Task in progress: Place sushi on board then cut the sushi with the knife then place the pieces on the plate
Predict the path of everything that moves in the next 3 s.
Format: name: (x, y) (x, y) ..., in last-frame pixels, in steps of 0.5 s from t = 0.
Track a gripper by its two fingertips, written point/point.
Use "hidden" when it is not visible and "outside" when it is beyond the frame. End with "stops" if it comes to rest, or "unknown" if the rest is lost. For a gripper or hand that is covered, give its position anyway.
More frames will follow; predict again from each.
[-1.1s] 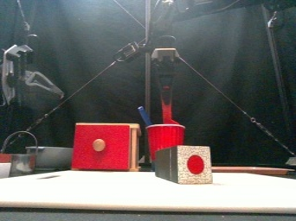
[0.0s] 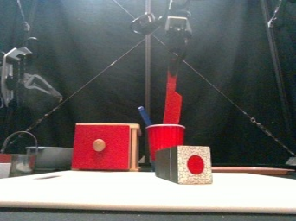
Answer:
red plastic knife: (172, 100) (163, 90) (153, 80) (150, 70) (149, 61) stops
robot's left gripper: (56, 95)/(56, 95) (62, 85)/(62, 85) (68, 65)/(68, 65) (85, 66)/(84, 60) (98, 67)/(92, 45) (119, 80)/(116, 59) (121, 76)/(116, 55)
robot's right gripper: (169, 71)/(170, 73) (176, 51)/(177, 54) (176, 53)/(176, 58) (181, 49)/(180, 55) (192, 41)/(189, 49) stops

